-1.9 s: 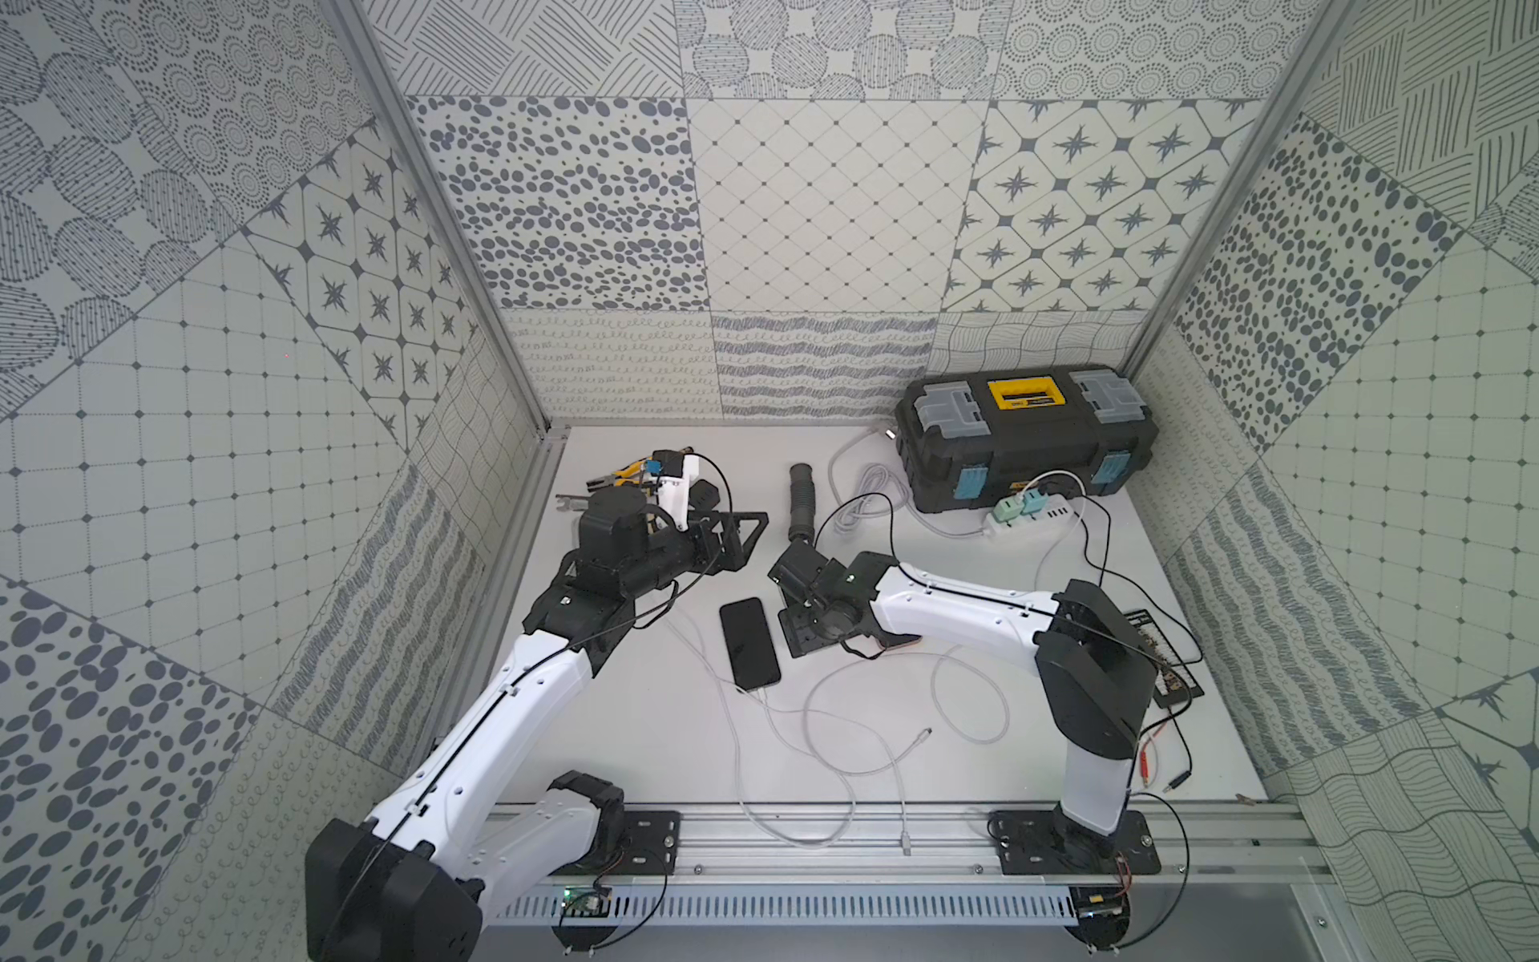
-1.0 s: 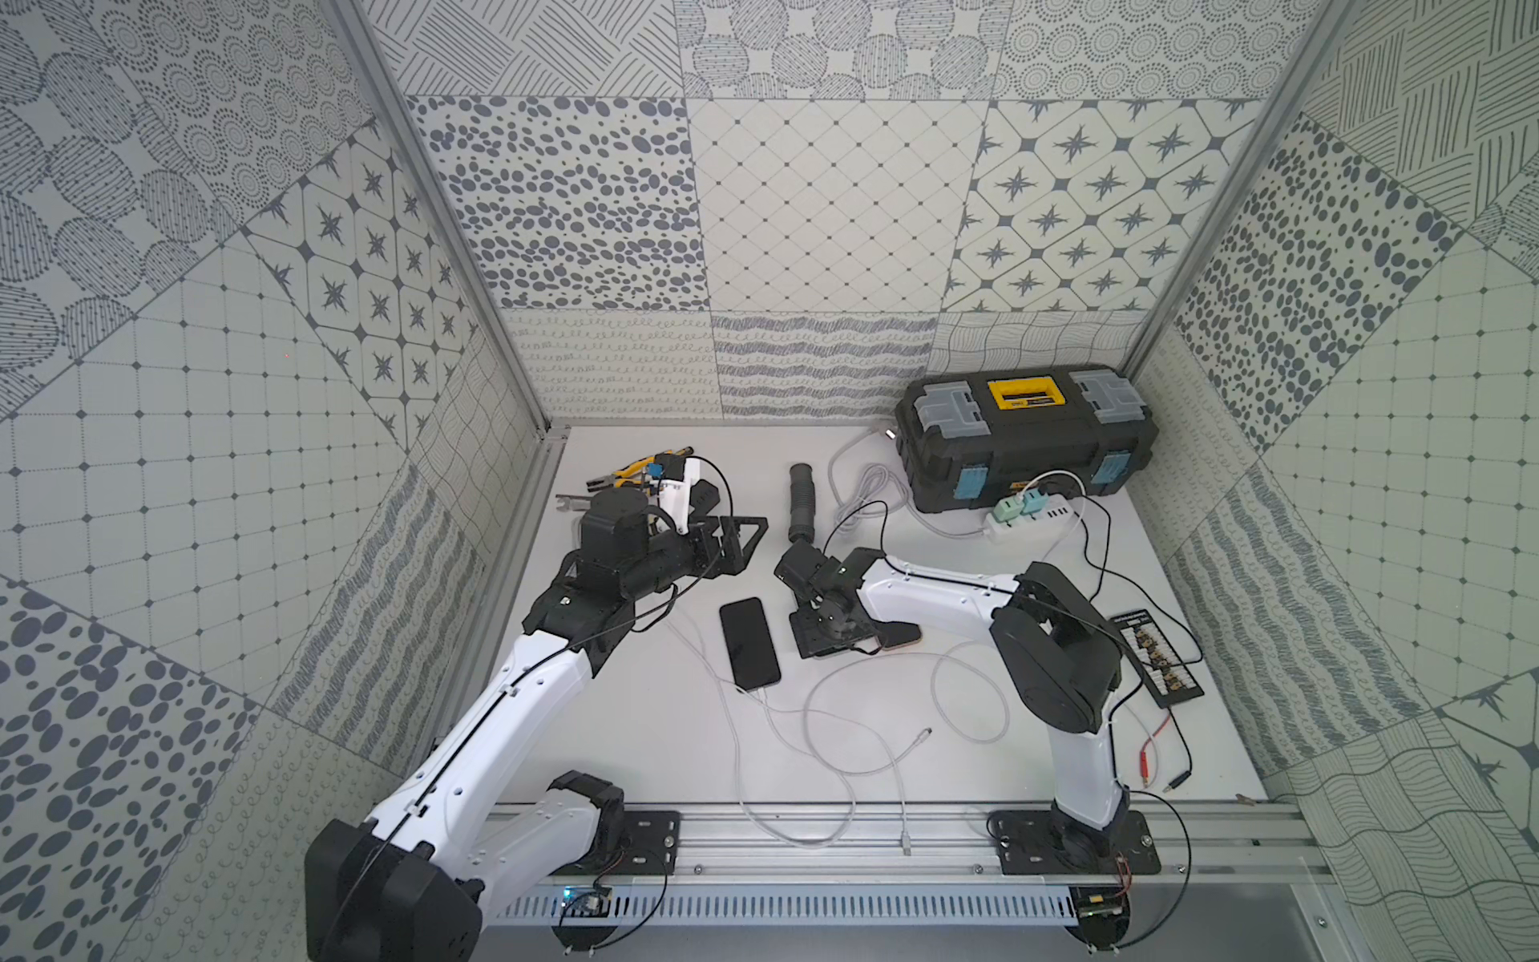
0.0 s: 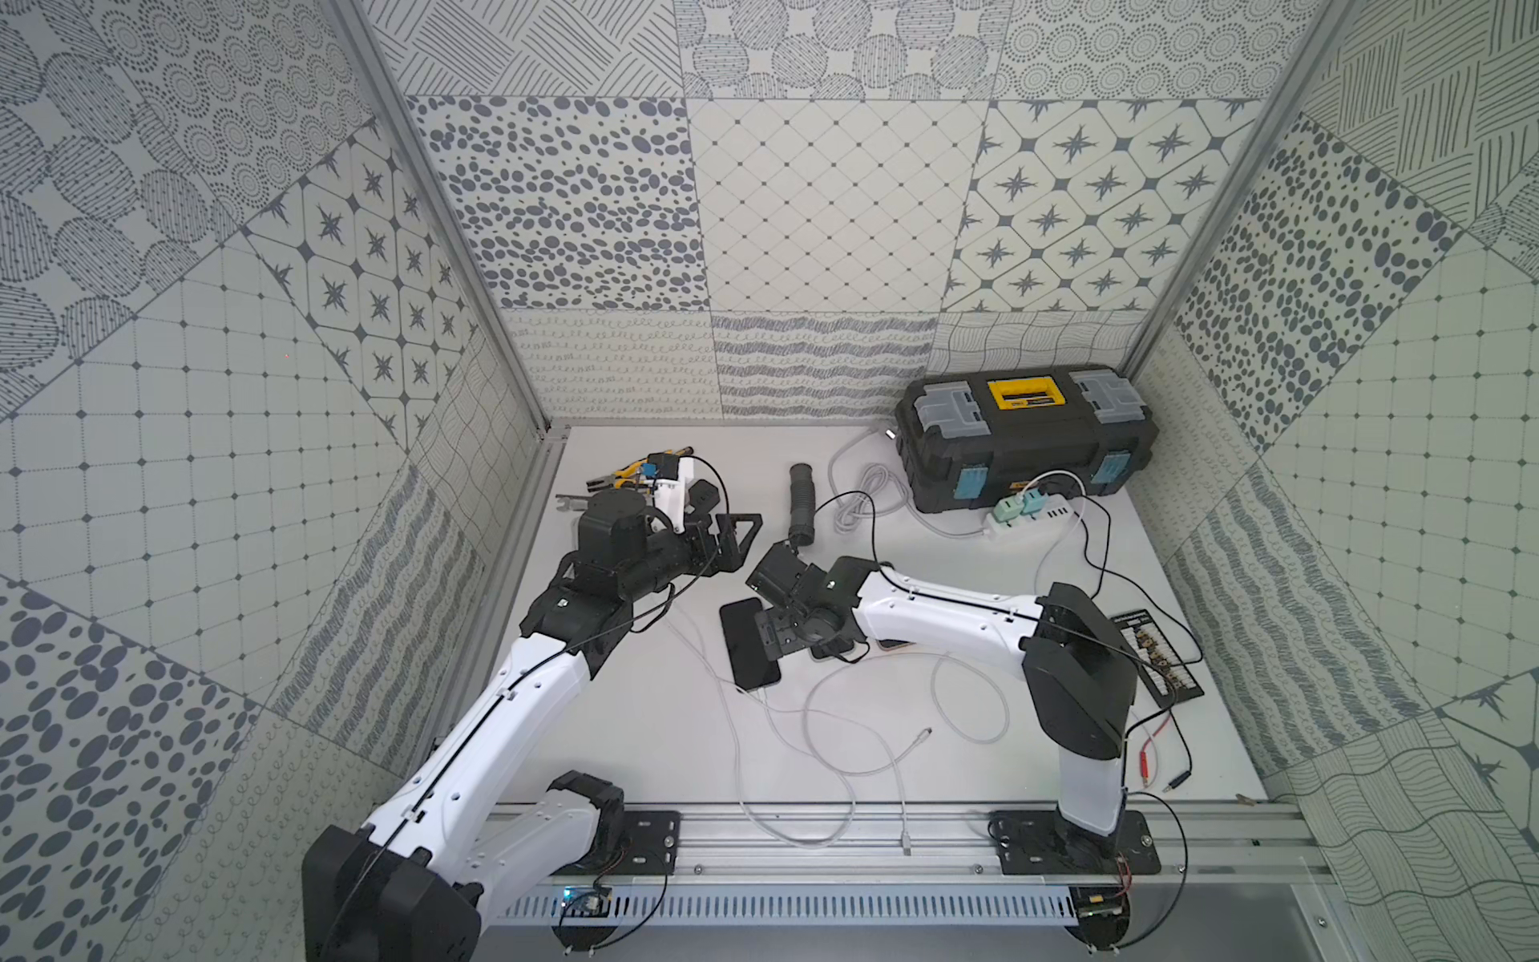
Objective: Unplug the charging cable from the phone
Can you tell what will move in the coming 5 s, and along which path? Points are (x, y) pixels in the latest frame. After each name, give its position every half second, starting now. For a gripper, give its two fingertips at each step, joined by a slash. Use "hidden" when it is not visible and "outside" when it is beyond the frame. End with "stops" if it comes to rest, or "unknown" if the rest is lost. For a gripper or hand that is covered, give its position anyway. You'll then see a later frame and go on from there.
blue-edged smartphone: (750, 642) (750, 642) (750, 642) (750, 642) (750, 642) (750, 642) (760, 628) (777, 596) (788, 584) (795, 570) (799, 554)
white charging cable: (767, 741) (767, 741) (767, 741) (767, 741) (767, 741) (767, 741) (774, 736) (791, 717) (797, 707) (798, 699) (798, 691)
robot's left gripper: (722, 526)/(764, 520) (715, 522)/(759, 516) (713, 521)/(757, 515) (713, 522)/(757, 515) (713, 522)/(757, 515) (713, 522)/(757, 515) (714, 522)/(758, 515) (718, 524)/(760, 517) (734, 529)/(770, 525) (743, 540)/(772, 536) (764, 543)/(784, 541)
robot's right gripper: (772, 634)/(827, 615) (737, 653)/(791, 630) (722, 649)/(778, 630) (724, 652)/(775, 637) (727, 650)/(775, 637) (730, 646)/(774, 634) (749, 629)/(793, 615) (762, 604)/(805, 590) (770, 592)/(802, 584) (789, 560)/(804, 559) (794, 552)/(796, 553)

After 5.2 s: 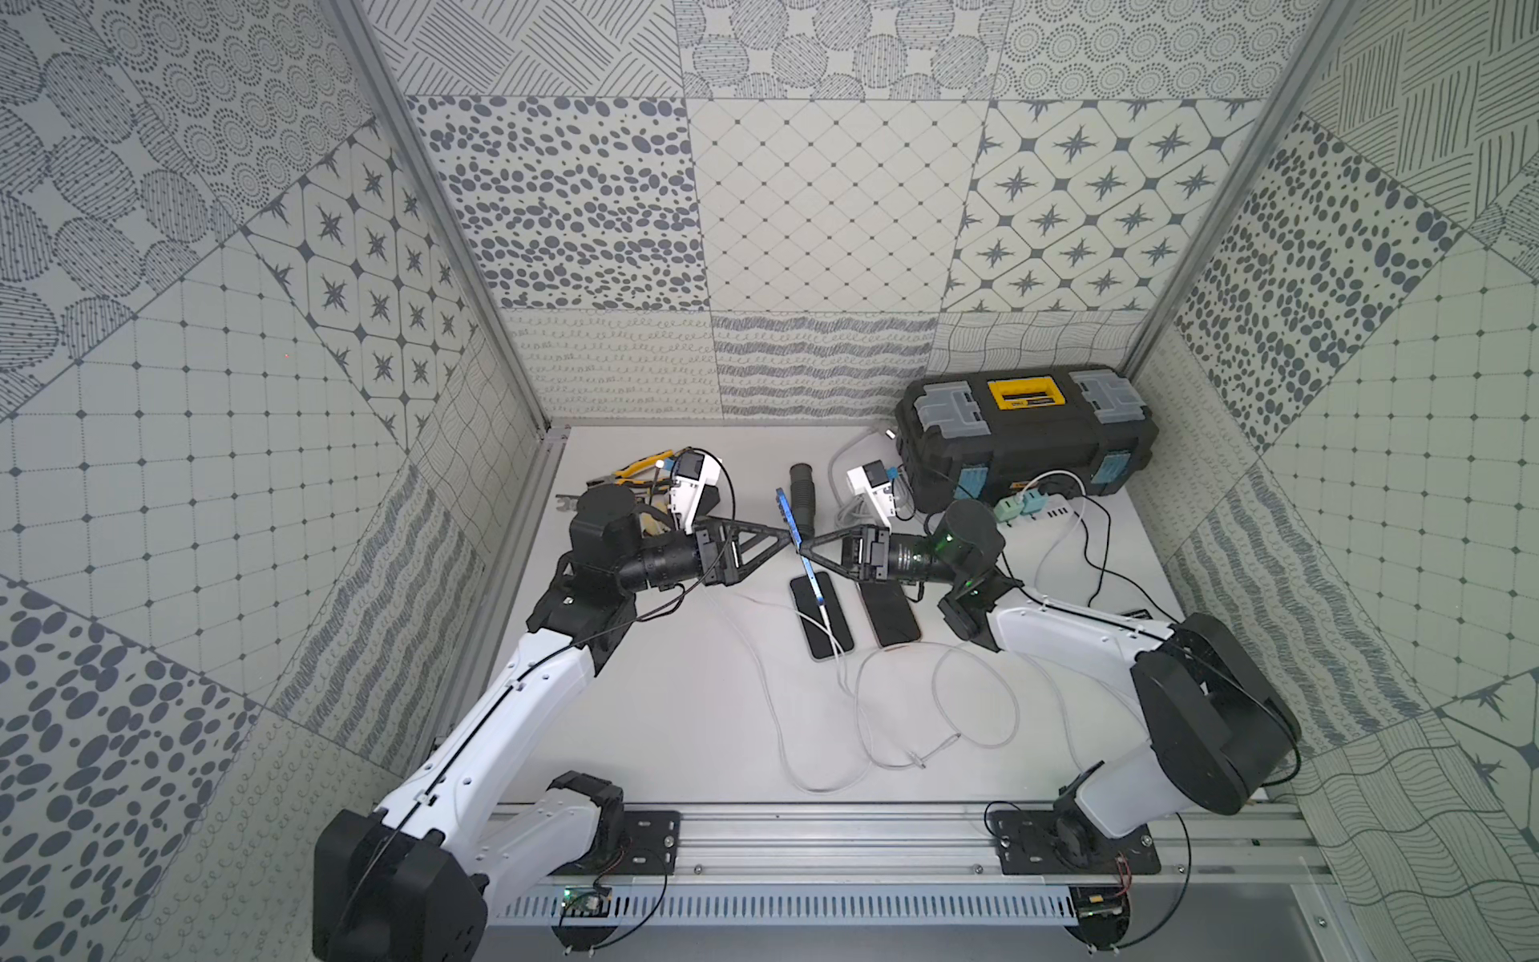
white charging cable: (798, 688) (798, 688) (798, 689) (798, 692) (798, 693) (797, 693) (794, 693) (787, 694) (778, 698) (766, 703) (760, 705)
robot's right gripper: (800, 547)/(797, 548) (804, 546)/(796, 547) (798, 554)/(790, 554) (796, 557)/(788, 556) (793, 560)/(785, 558) (798, 570)/(788, 565) (808, 595)/(798, 587) (819, 621)/(808, 609) (809, 653)/(805, 641) stops

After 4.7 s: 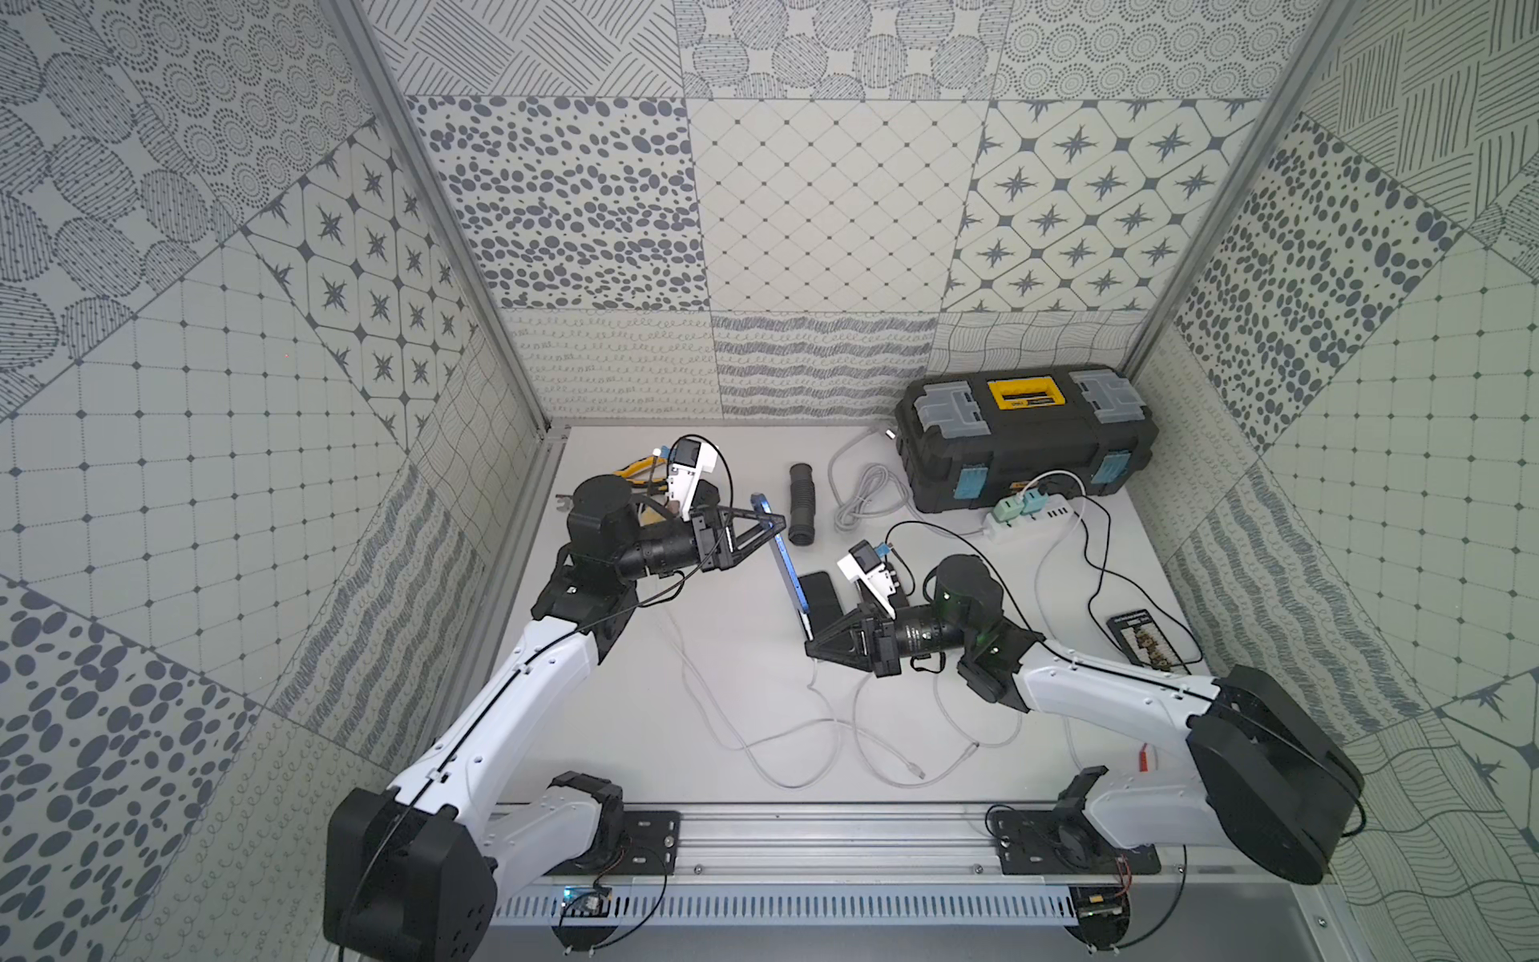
robot's right gripper: (806, 651)/(806, 650) (806, 657)/(806, 657) (804, 679)/(804, 679) (803, 690)/(803, 674) (799, 683)/(800, 660) (797, 655)/(795, 629) (785, 636)/(781, 611) (778, 624)/(773, 600) stops

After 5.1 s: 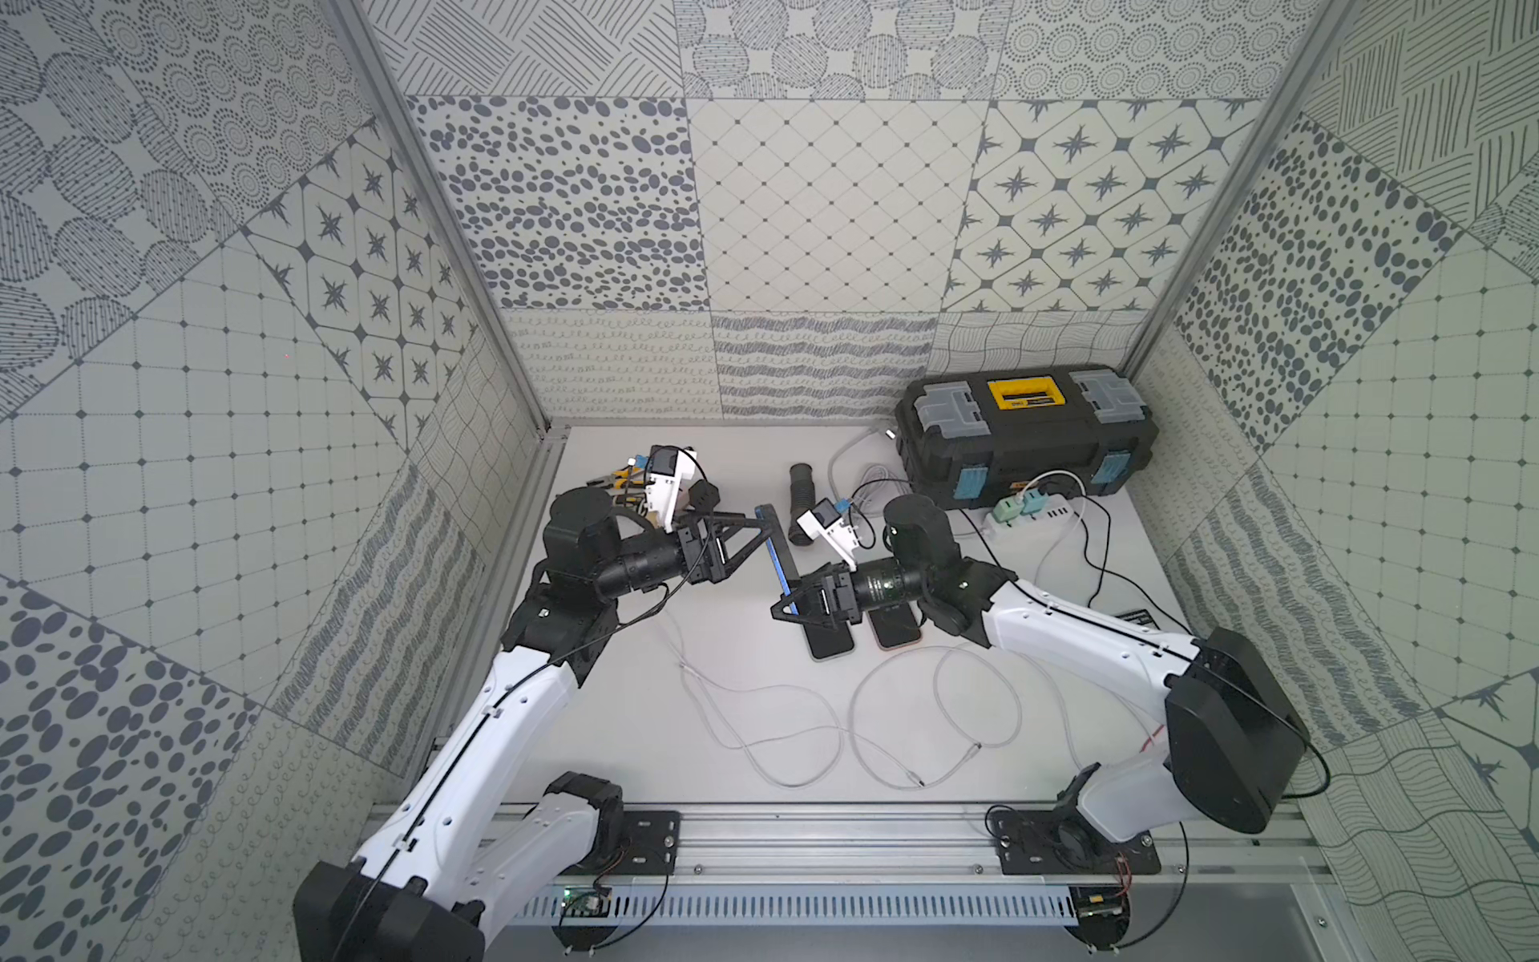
blue-edged smartphone: (782, 563) (786, 584) (769, 601) (762, 617) (761, 631) stops
robot's left gripper: (753, 531)/(771, 530) (717, 532)/(752, 526) (697, 531)/(739, 522) (691, 533)/(735, 523) (689, 534)/(733, 524) (689, 535)/(733, 525) (688, 534)/(733, 525) (688, 535)/(733, 525) (685, 550)/(731, 539) (675, 576)/(725, 570) (671, 578)/(723, 585)
robot's right gripper: (772, 614)/(781, 602) (769, 635)/(801, 623) (754, 642)/(798, 629) (749, 651)/(793, 638) (747, 658)/(790, 646) (750, 663)/(793, 651) (748, 664)/(791, 652) (745, 664)/(791, 651) (748, 632)/(801, 616) (850, 565)/(908, 554) (963, 552)/(1022, 549)

